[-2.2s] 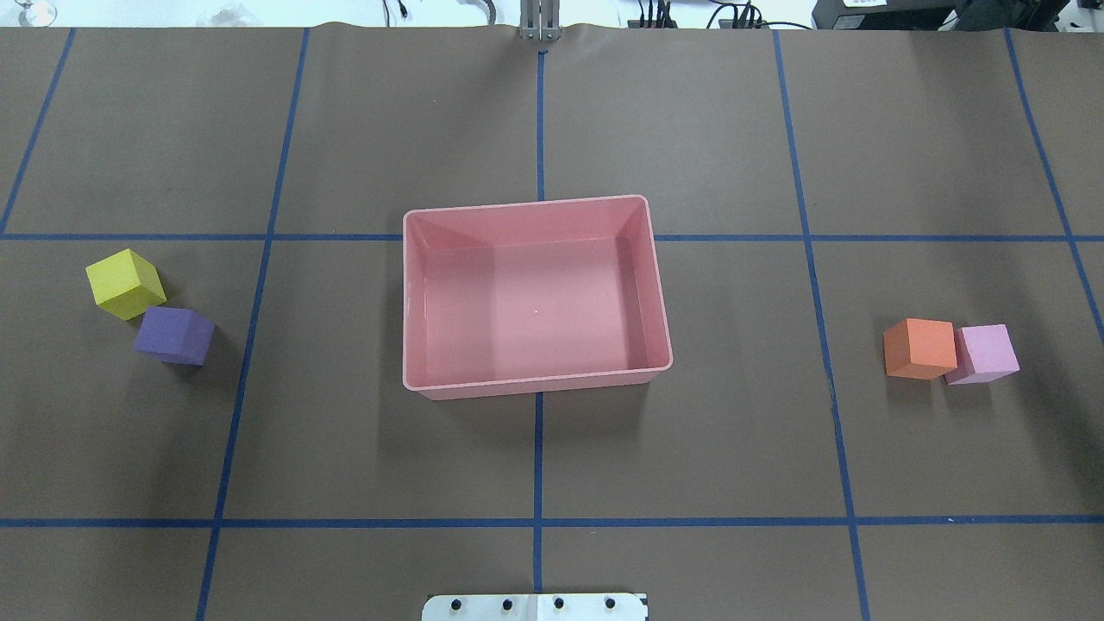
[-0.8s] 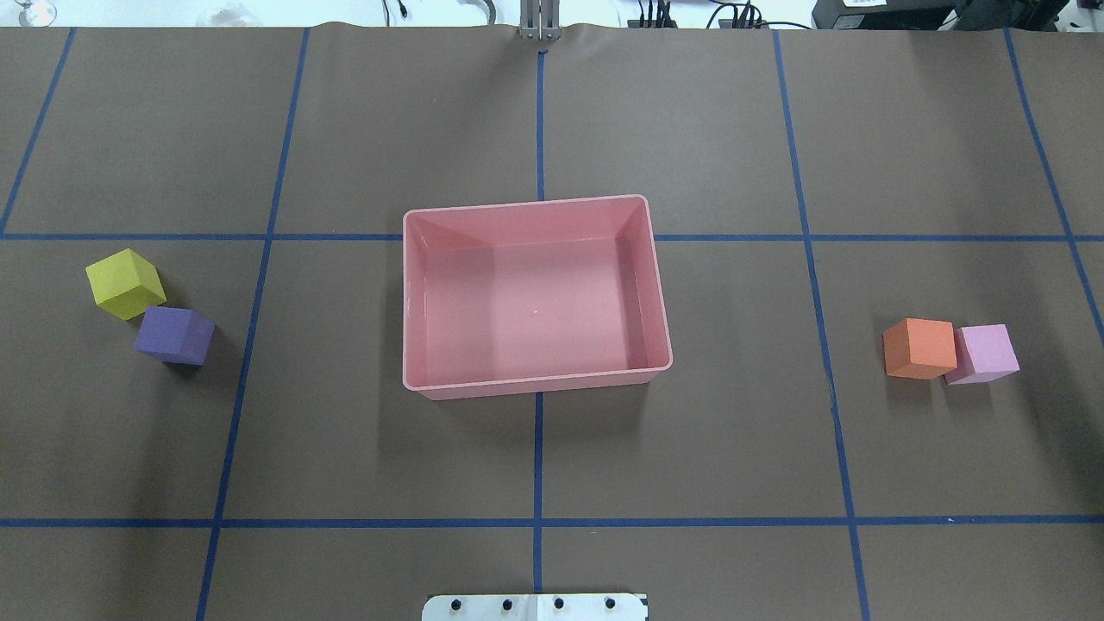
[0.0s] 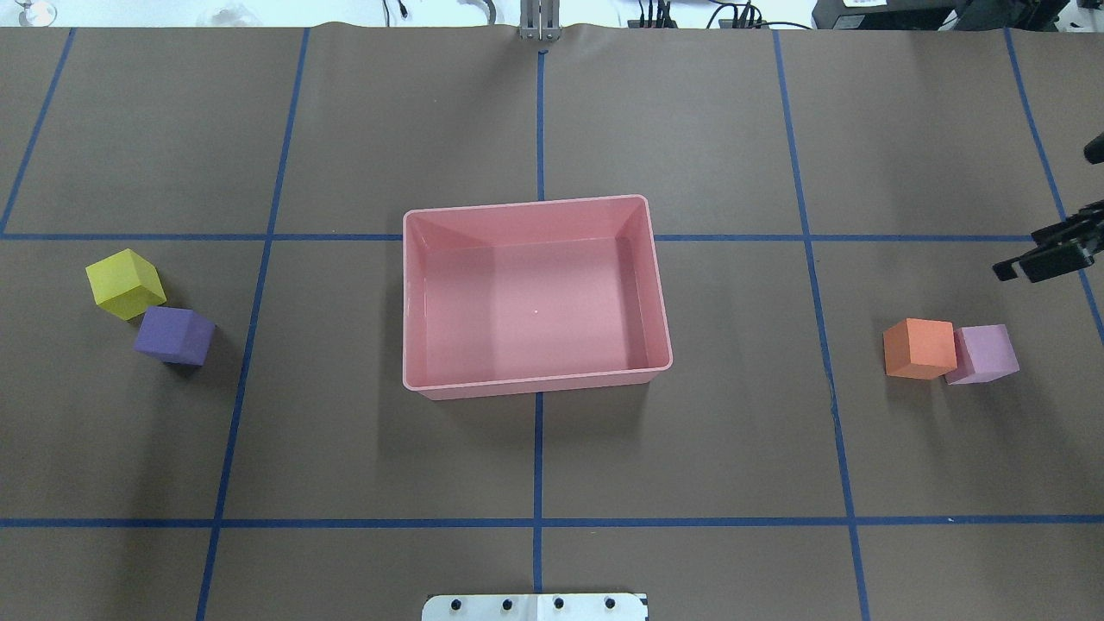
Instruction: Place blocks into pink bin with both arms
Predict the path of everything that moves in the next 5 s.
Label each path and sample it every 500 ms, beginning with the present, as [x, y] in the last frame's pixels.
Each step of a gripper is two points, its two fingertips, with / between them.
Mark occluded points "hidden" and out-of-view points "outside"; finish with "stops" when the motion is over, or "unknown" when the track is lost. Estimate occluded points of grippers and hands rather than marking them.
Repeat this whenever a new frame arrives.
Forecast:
orange block: [919, 348] [919, 348] [919, 348] [919, 348] [905, 335] [871, 305] [836, 274] [724, 230] [620, 255] [594, 282] [592, 307]
robot's left gripper: outside outside outside outside outside outside outside outside [17, 261]/[76, 256] [59, 289]/[119, 284] [98, 308]/[158, 307]
robot's right gripper: [1003, 271]/[1039, 240] [941, 321]/[969, 273] [927, 353]/[945, 298] [914, 373]/[928, 317] [910, 383]/[923, 327] [900, 368]/[910, 331] [827, 287]/[850, 261] [706, 220]/[742, 209] [589, 239]/[633, 235] [560, 288]/[605, 283] [573, 300]/[618, 294]

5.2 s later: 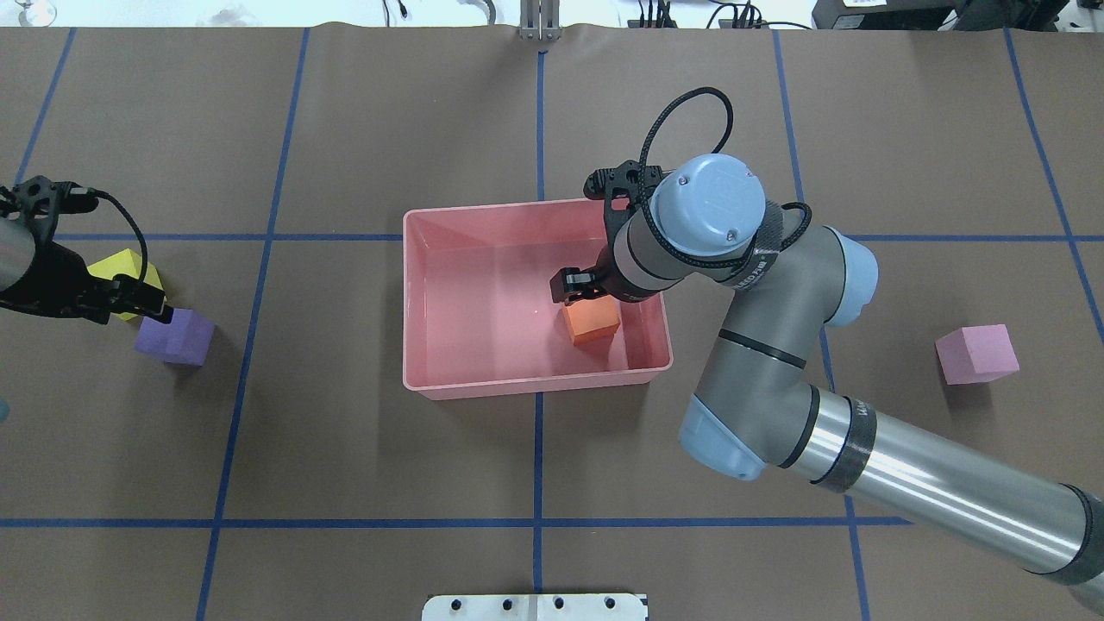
purple block: [174, 335] [174, 335] [175, 335] [191, 328] [250, 300] [385, 297] [481, 303] [512, 314] stops
robot's left gripper: [112, 318]/[171, 318] [130, 337]/[189, 340] [151, 338]/[209, 343] [163, 339]/[202, 342] [222, 302]/[264, 299] [367, 288]/[410, 274] [461, 307]/[503, 296] [473, 313]/[532, 298] [487, 305]/[554, 288] [486, 291]/[553, 273] [392, 192]/[465, 174]
robot's right gripper: [568, 299]/[625, 292] [573, 279]/[637, 272] [609, 255]/[674, 250] [654, 241]/[719, 237] [760, 238]/[824, 231] [898, 254]/[965, 246] [973, 293]/[1042, 292] [971, 320]/[1039, 326] [963, 330]/[1030, 337] [948, 354]/[1015, 357] [950, 363]/[1011, 362]

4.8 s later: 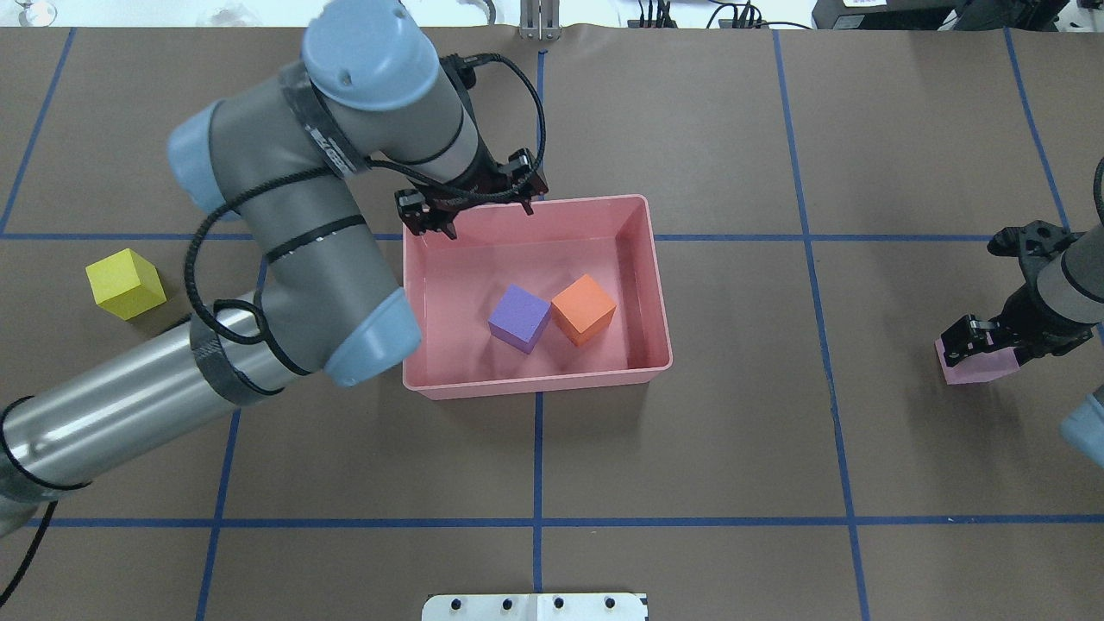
pink block: [976, 354] [965, 346] [941, 329] [814, 225] [693, 250] [613, 266] [595, 268] [576, 266] [550, 255] stops
yellow block: [126, 285] [126, 285] [126, 285] [126, 285] [126, 285] [126, 285] [126, 285] [126, 285] [132, 283] [160, 269] [288, 238]
robot's left gripper: [454, 234]/[524, 213] [242, 162]/[316, 157] [88, 154]/[159, 168] [64, 185]/[124, 204] [57, 236]/[118, 239] [63, 261]/[125, 240] [72, 269]/[133, 244] [87, 284]/[148, 261] [95, 290]/[150, 269] [138, 273]/[171, 260] [261, 234]/[296, 216]
robot's right gripper: [949, 361]/[1012, 361] [955, 364]/[997, 363] [910, 314]/[948, 313] [784, 230]/[827, 232] [623, 260]/[669, 266] [589, 271]/[633, 276] [573, 272]/[614, 276] [557, 276]/[620, 281] [612, 238]/[682, 248] [808, 256]/[877, 261] [947, 279]/[1016, 272]

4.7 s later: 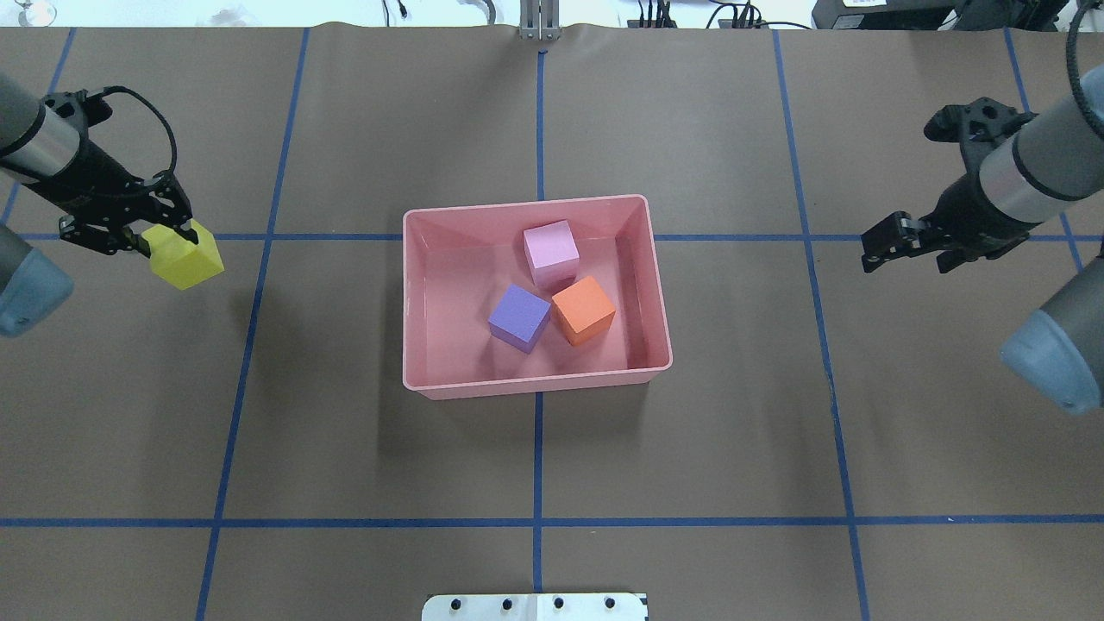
yellow block: [183, 254] [333, 242] [432, 282] [449, 312] [465, 342] [471, 354] stops
robot's left gripper: [164, 256]/[197, 241] [332, 246]/[368, 227] [428, 306]/[465, 289] [424, 329]/[480, 307] [326, 336]/[400, 323] [114, 279]/[189, 288] outside/[34, 228] outside outside outside outside
robot's right gripper: [866, 266]/[935, 266] [966, 283]/[1035, 275] [983, 288]/[1051, 279] [982, 289]/[1050, 281] [986, 274]/[1054, 268] [1027, 230]/[1095, 223] [1082, 215]/outside outside outside stops

